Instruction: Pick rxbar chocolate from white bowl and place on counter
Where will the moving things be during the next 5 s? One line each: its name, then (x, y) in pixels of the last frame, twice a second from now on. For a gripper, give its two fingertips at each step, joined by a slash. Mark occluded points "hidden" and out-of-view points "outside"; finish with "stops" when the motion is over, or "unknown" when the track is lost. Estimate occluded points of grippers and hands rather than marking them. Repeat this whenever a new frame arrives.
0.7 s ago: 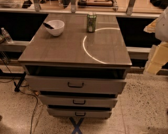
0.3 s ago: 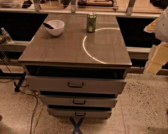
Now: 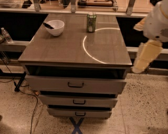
robot gripper with yellow fingers: (136, 71)/(134, 28) (102, 58)/(100, 19) (82, 50)/(81, 13) (68, 45)/(70, 11) (57, 40)/(60, 10) (46, 35)/(51, 9) (39, 34)/(45, 11) (37, 34)/(42, 13) (41, 33)/(45, 13) (45, 31)/(48, 15) (48, 27)/(48, 20)

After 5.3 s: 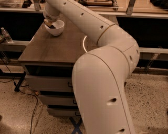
black rxbar chocolate bar: (51, 26) (52, 24) (56, 16) (67, 18) (75, 27) (70, 36) (68, 41) (67, 43) stops
robot gripper with yellow fingers: (49, 26)/(48, 24) (51, 22)/(49, 21) (57, 13)/(54, 11) (67, 15)/(65, 13) (75, 22)/(73, 20) (69, 32)/(67, 30) (63, 40)/(62, 32) (58, 46)/(58, 30) (58, 48)/(65, 27) (71, 44)/(82, 23) (85, 36)/(101, 17)

